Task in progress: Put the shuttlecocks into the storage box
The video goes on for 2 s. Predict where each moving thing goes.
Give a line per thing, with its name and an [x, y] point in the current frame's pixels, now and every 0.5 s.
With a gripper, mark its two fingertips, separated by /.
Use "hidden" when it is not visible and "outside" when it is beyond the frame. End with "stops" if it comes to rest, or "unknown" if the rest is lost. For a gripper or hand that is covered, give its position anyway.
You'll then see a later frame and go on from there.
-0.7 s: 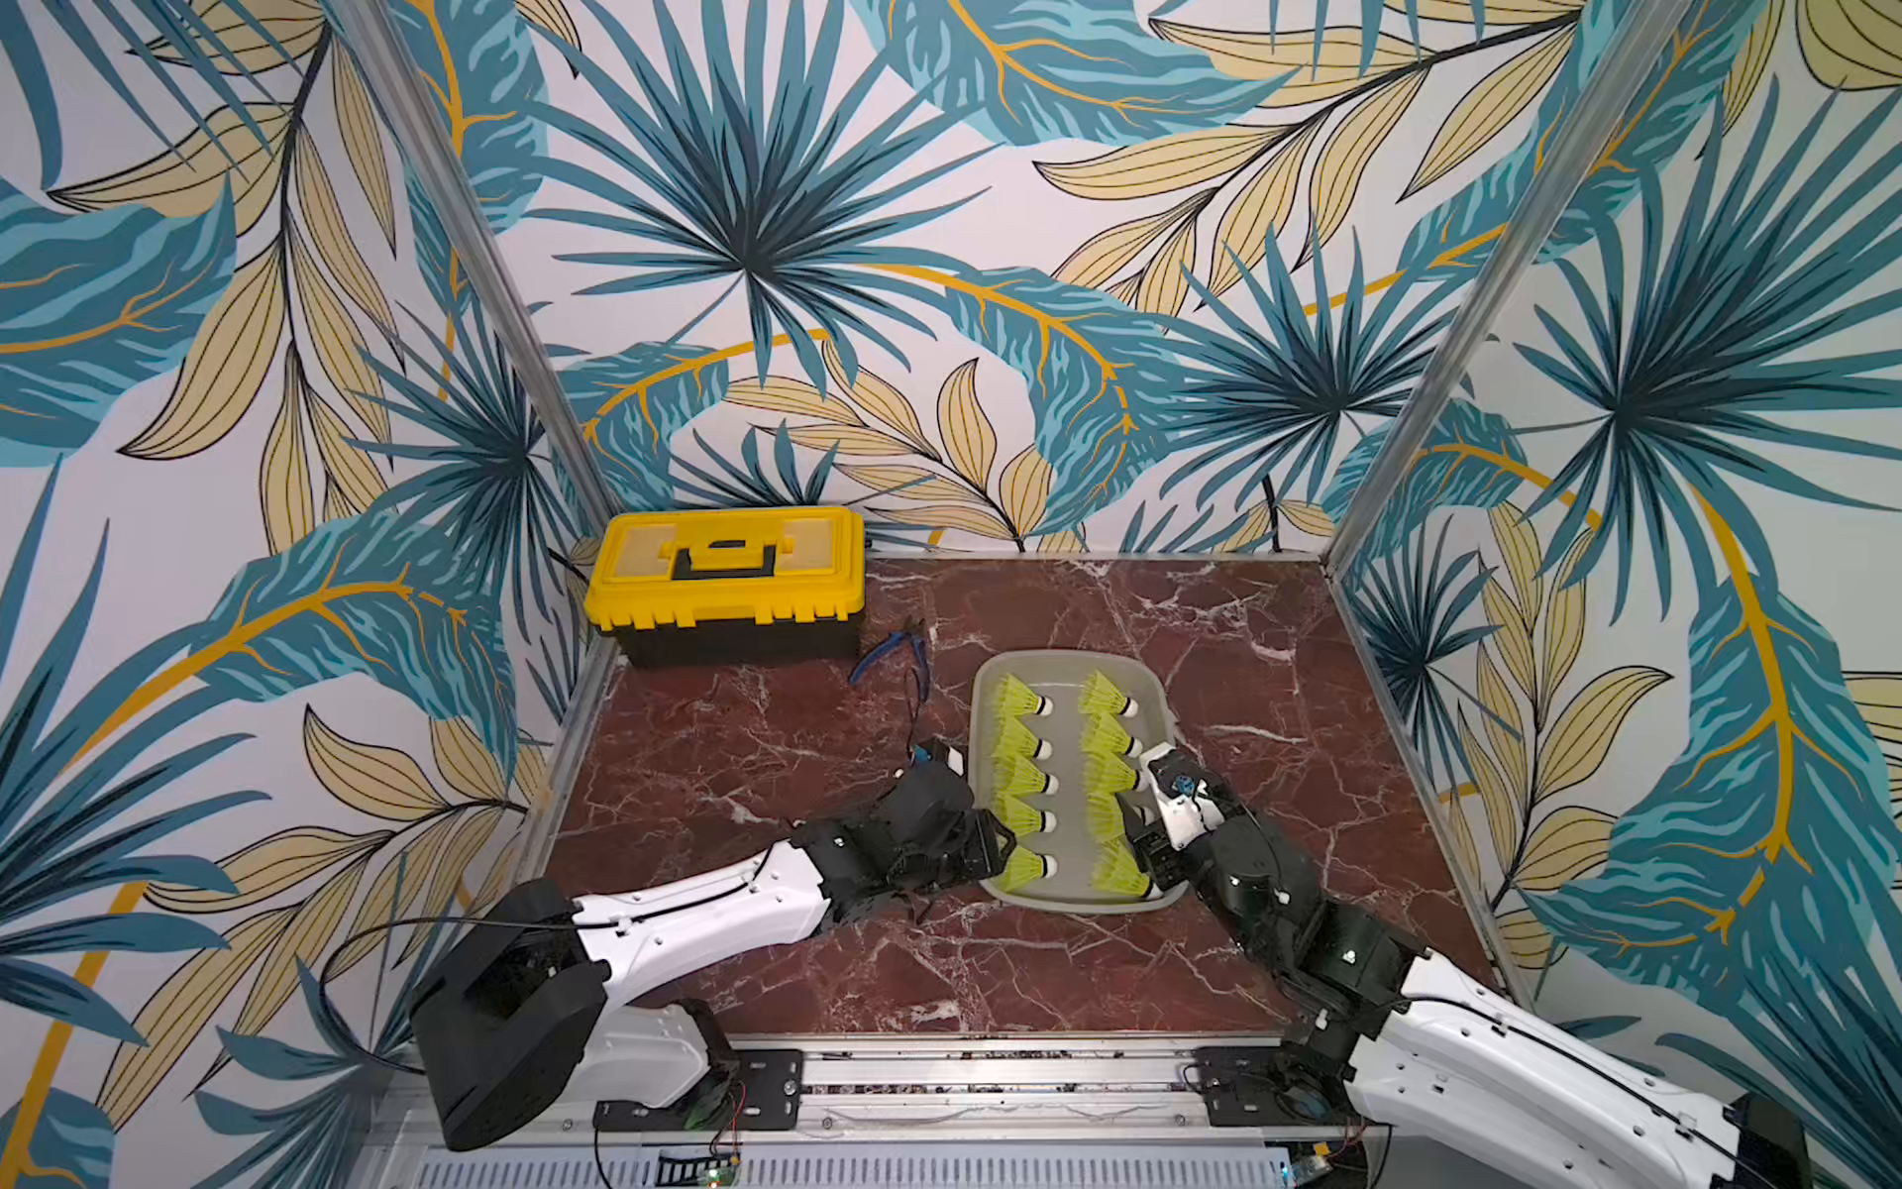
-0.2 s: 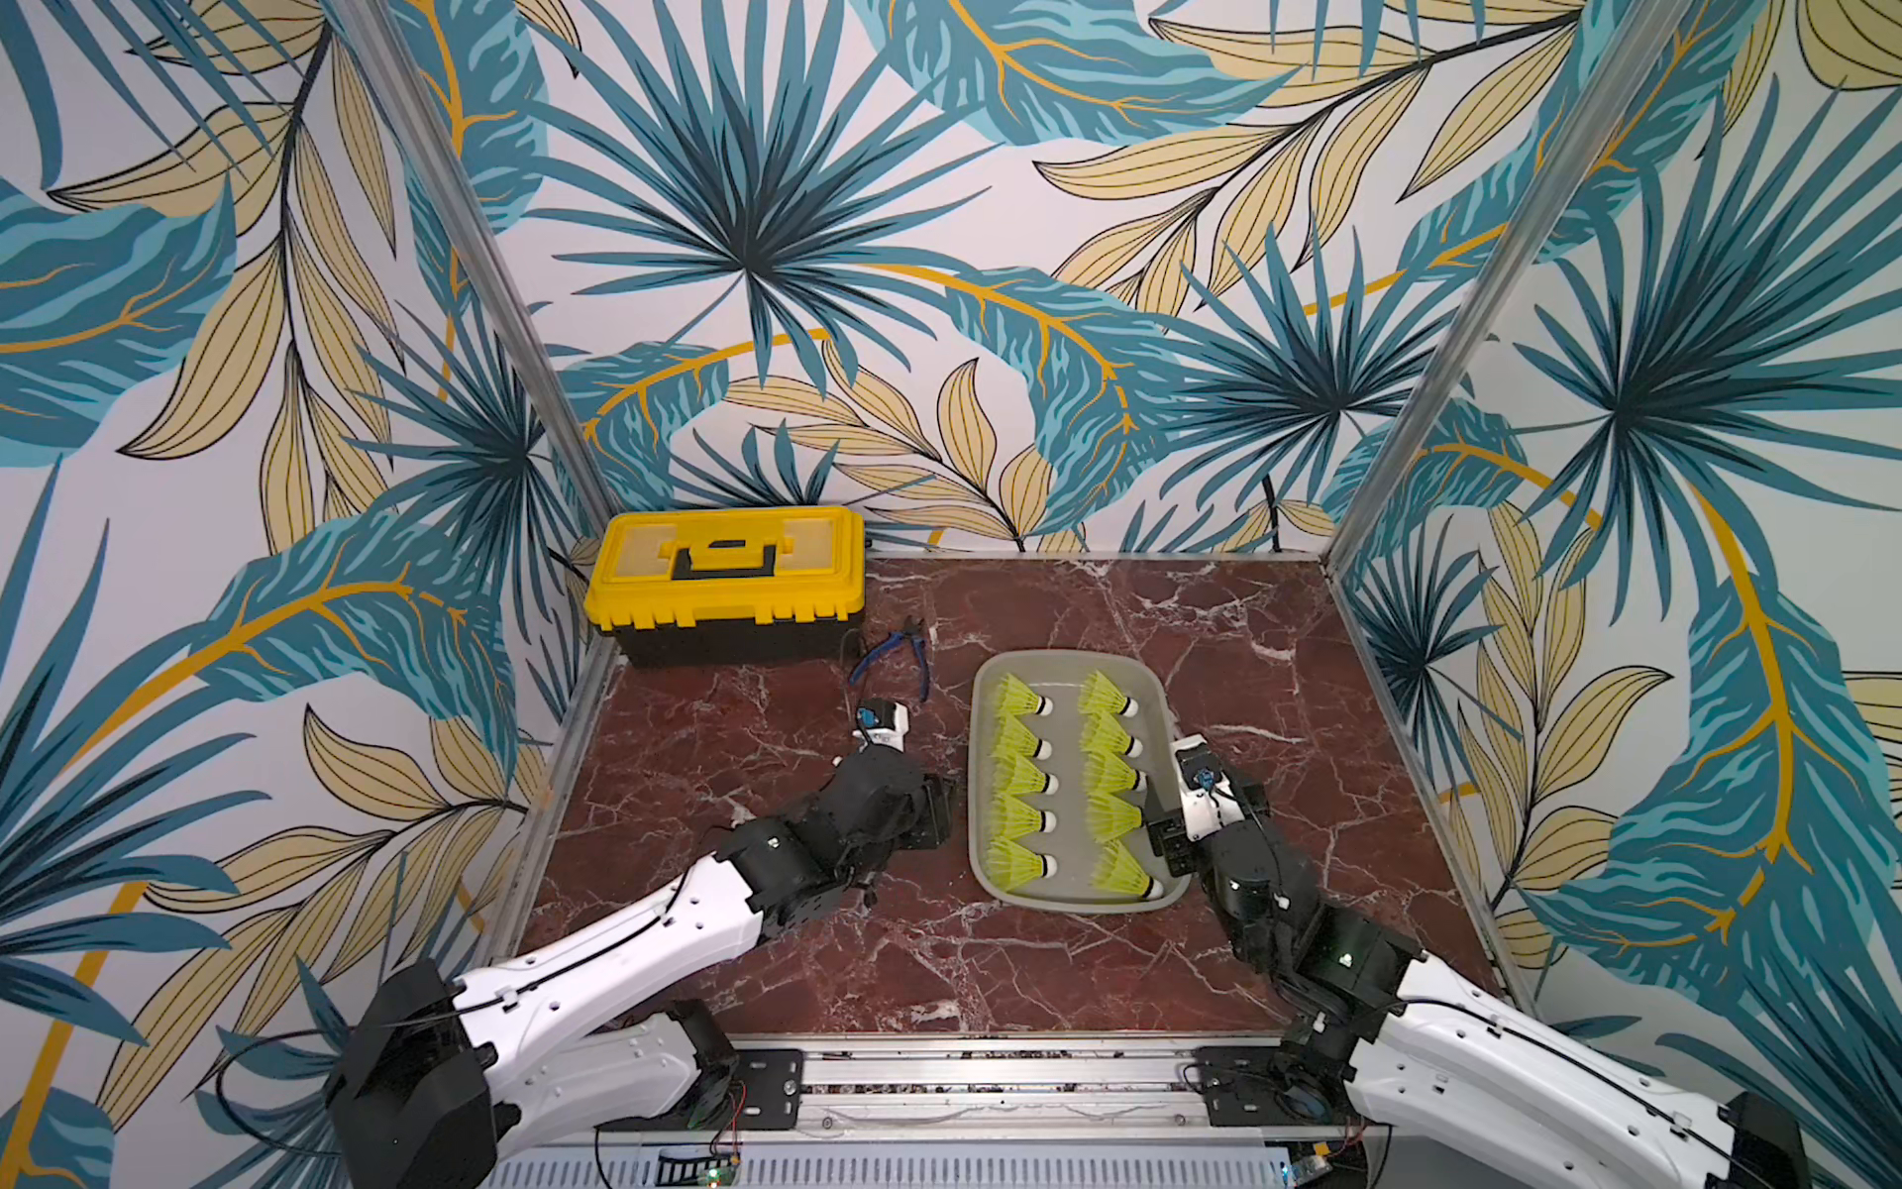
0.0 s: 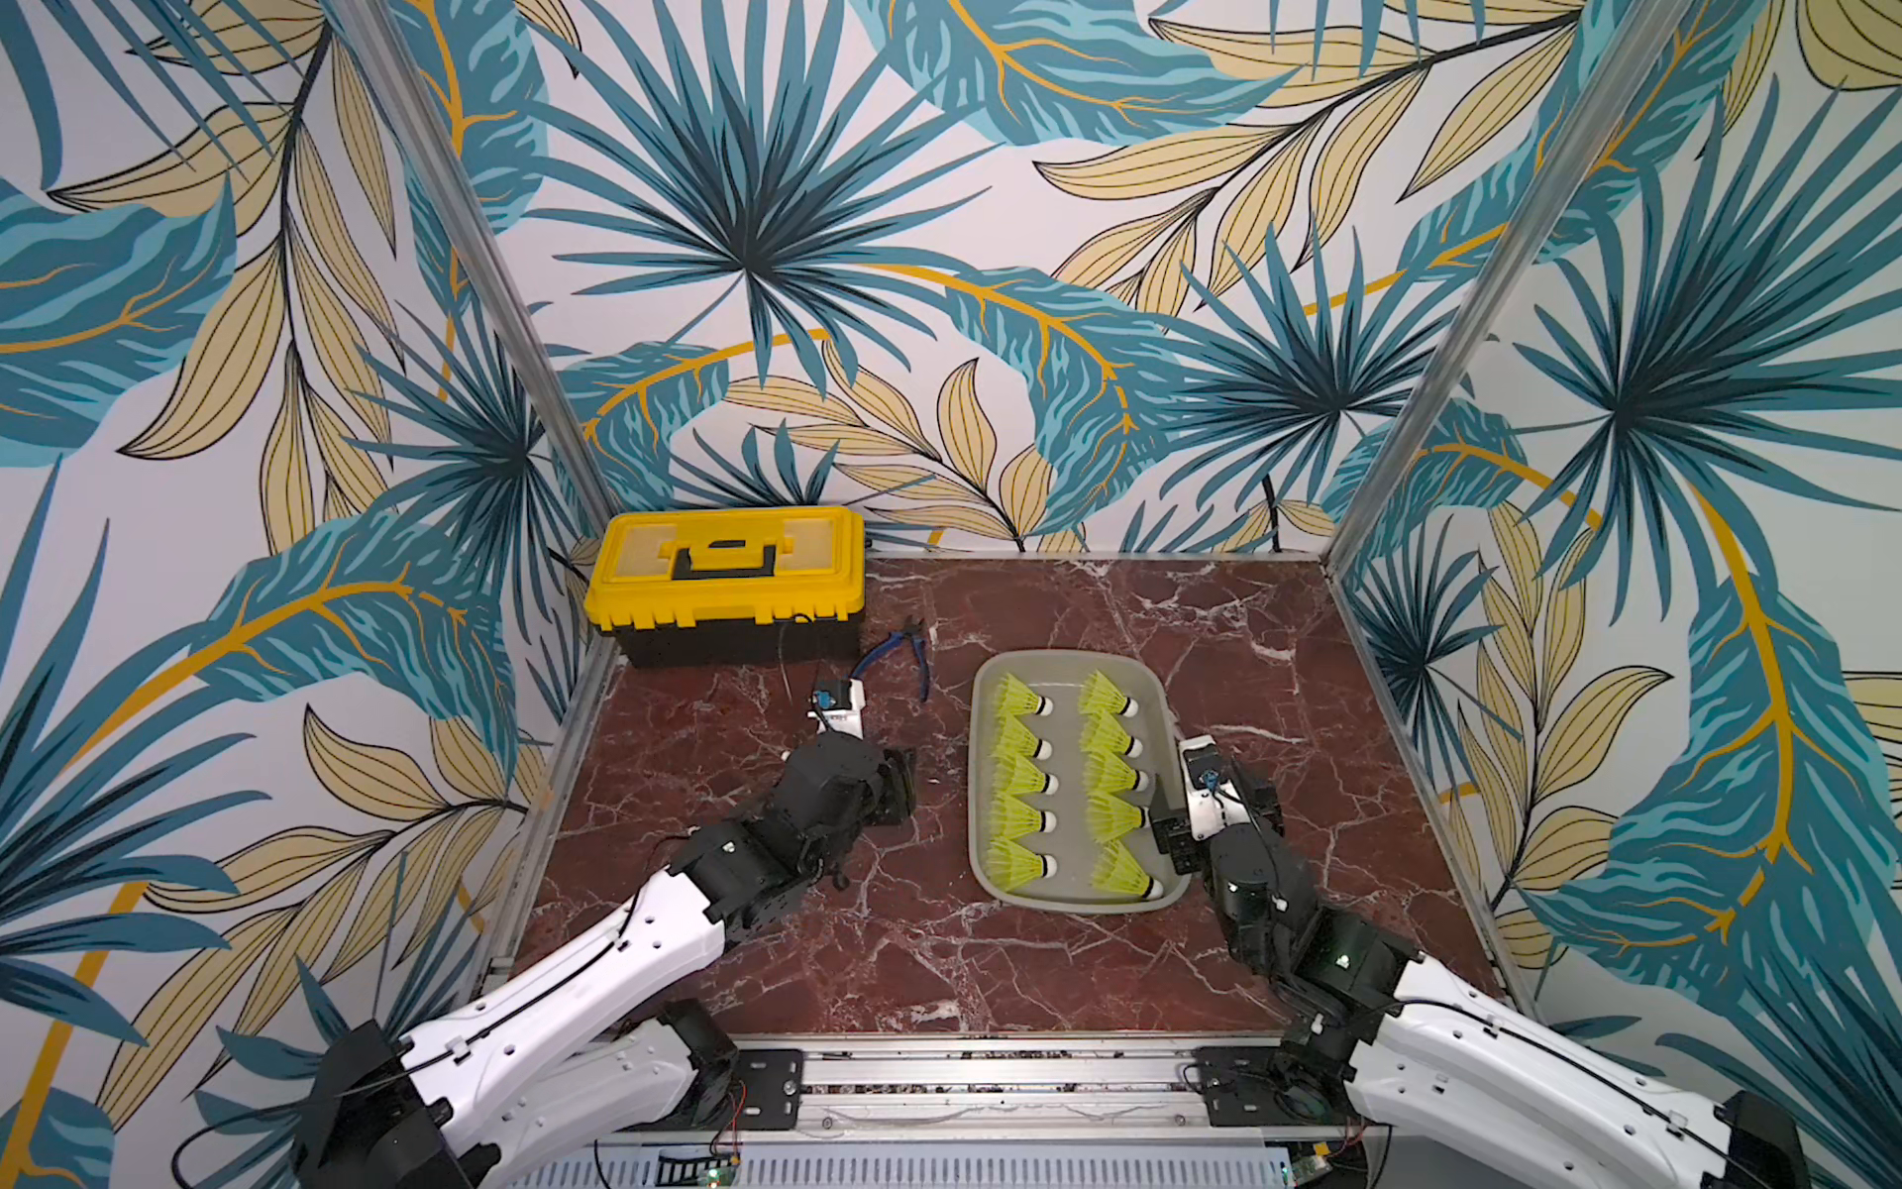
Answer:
left gripper: [832, 758]/[903, 776] [759, 761]/[848, 764] [686, 763]/[793, 752] [649, 764]/[768, 747] [652, 752]/[766, 737]
right gripper: [1162, 820]/[1269, 797] [1178, 803]/[1288, 786] [1194, 785]/[1307, 775] [1210, 758]/[1321, 765] [1215, 740]/[1322, 752]

